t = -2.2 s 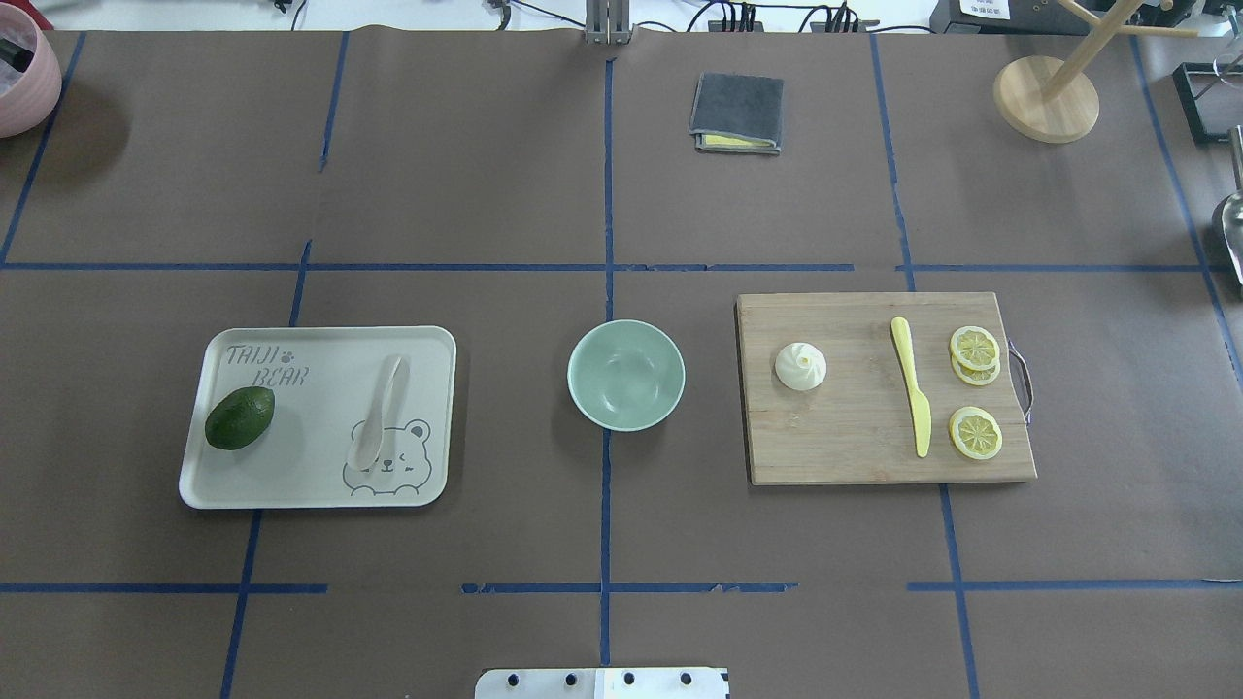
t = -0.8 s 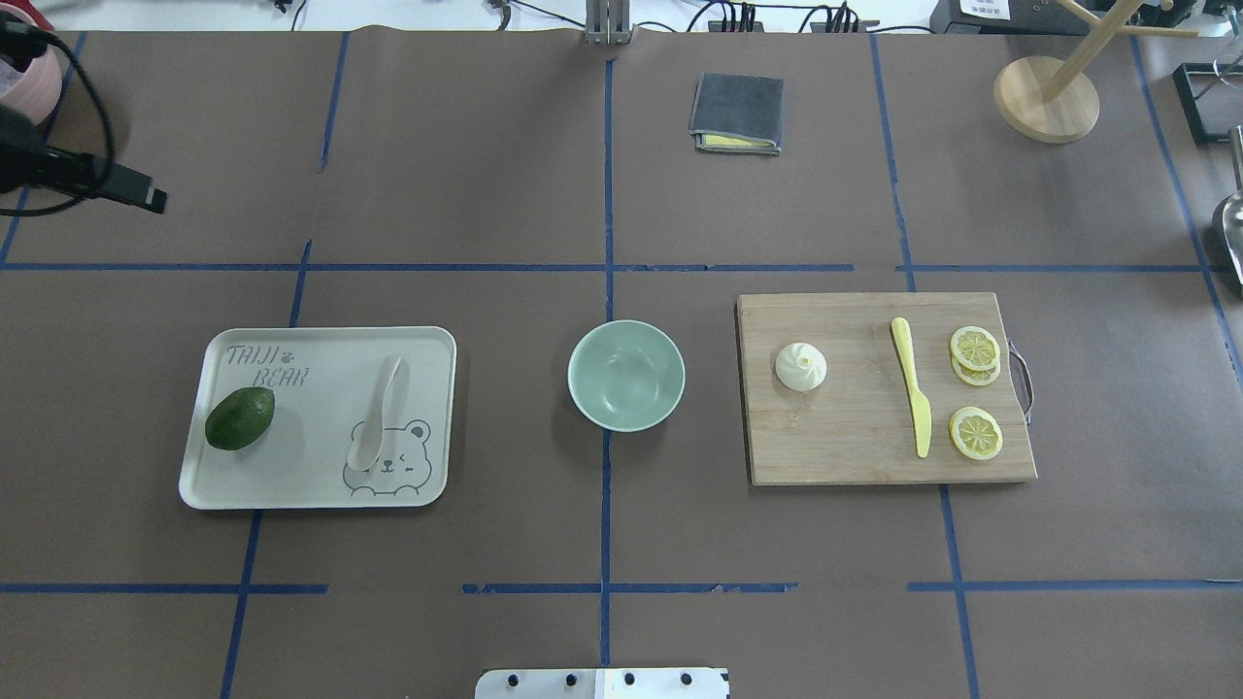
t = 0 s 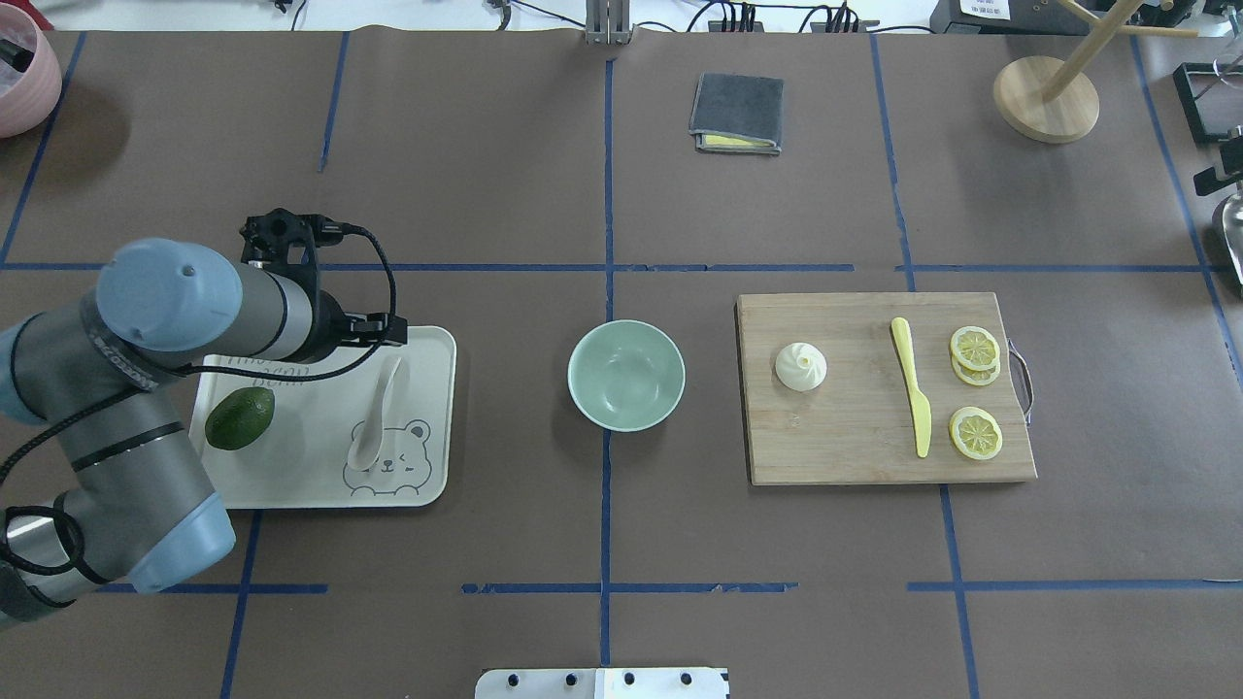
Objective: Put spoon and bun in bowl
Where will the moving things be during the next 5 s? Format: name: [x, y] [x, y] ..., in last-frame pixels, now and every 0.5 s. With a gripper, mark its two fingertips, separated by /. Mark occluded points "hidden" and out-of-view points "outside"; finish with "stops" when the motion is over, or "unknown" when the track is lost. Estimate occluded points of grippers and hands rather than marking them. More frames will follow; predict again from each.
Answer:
white ceramic spoon: [379, 414] [379, 414] [379, 414] [379, 414] [380, 415] [383, 415] [427, 398] [512, 364] [576, 341] [609, 347] [616, 362]
robot's left gripper: [336, 337]/[400, 337] [370, 371]/[417, 370] [371, 374]/[411, 374] [380, 378]/[404, 378] [380, 382]/[402, 382] [386, 375]/[399, 375] [431, 350]/[445, 350] [511, 308]/[524, 304] [565, 291]/[578, 285] [593, 303]/[605, 297] [600, 322]/[613, 316]
robot's right gripper: [1210, 185]/outside [1162, 182]/[1239, 192] [1127, 190]/[1205, 203] [1093, 194]/[1170, 207] [1076, 199]/[1152, 211] [1015, 199]/[1092, 213] [914, 230]/[992, 242] [823, 284]/[898, 294] [796, 327]/[869, 332] [785, 338]/[857, 343] [768, 335]/[839, 339]

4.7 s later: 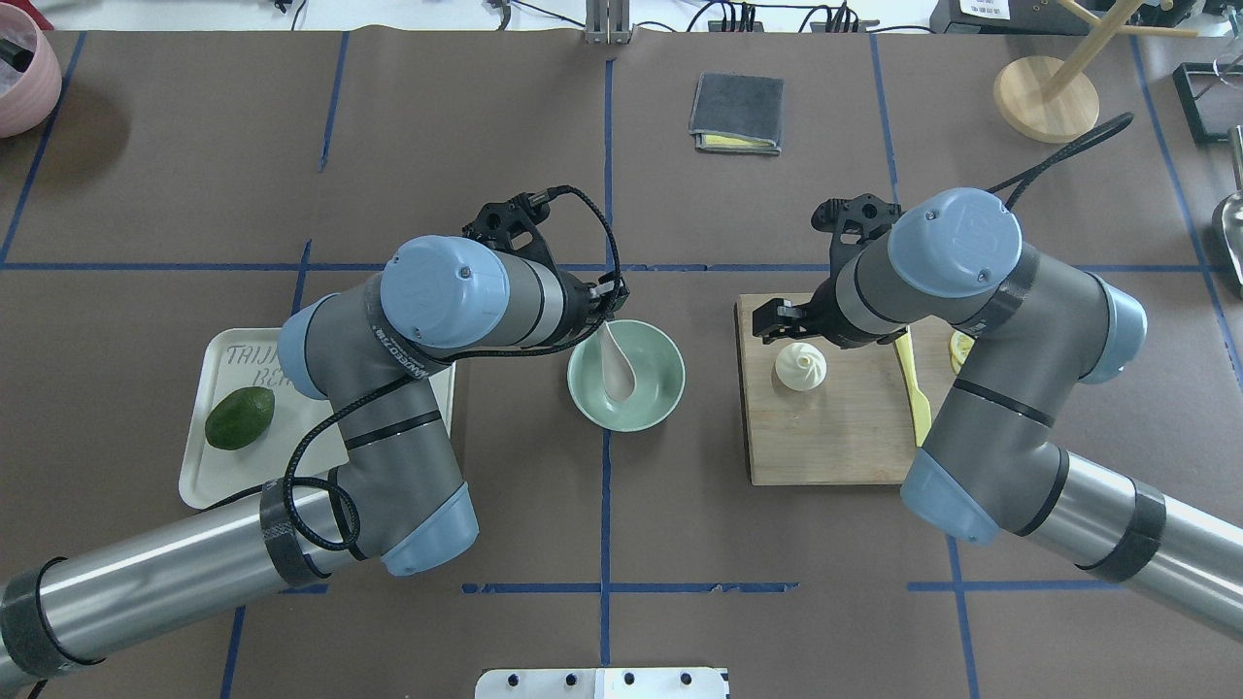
white steamed bun: [800, 365] [800, 365] [800, 365] [793, 365] [787, 349] [757, 317] [649, 329] [635, 377] [642, 400] stops
robot's left gripper: [598, 316]/[610, 310] [602, 323]/[614, 317] [585, 323]/[629, 302] [553, 282]/[618, 247] [456, 217]/[525, 187] [303, 180]/[375, 165] [135, 164]/[212, 173] [59, 157]/[139, 179] [1, 151]/[81, 177] outside outside
robot's right gripper: [774, 335]/[845, 340] [770, 336]/[840, 341] [770, 343]/[839, 347] [778, 348]/[823, 350] [790, 336]/[799, 336] [754, 296]/[761, 296] [654, 304]/[660, 305] [617, 325]/[639, 328] [603, 319]/[678, 328] [704, 269]/[785, 270] [895, 197]/[975, 187]

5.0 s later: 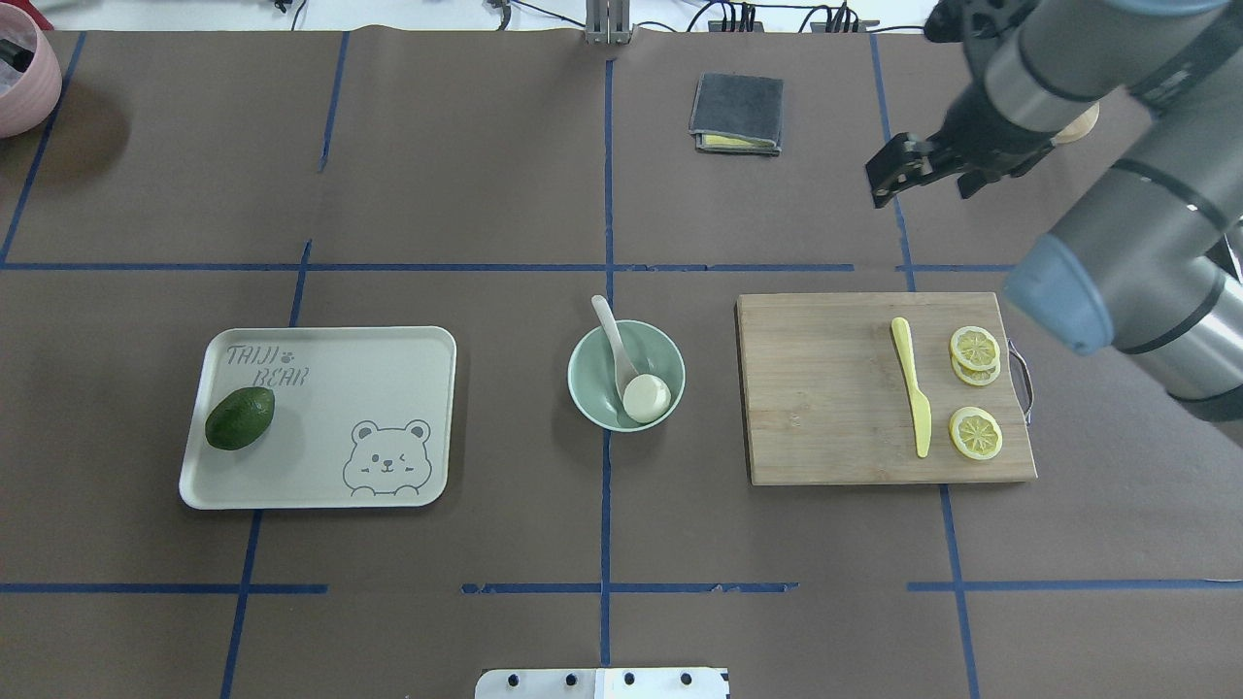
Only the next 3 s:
robot's right gripper: [895, 197]/[975, 187] [1104, 181]/[1180, 163] outside outside outside stops

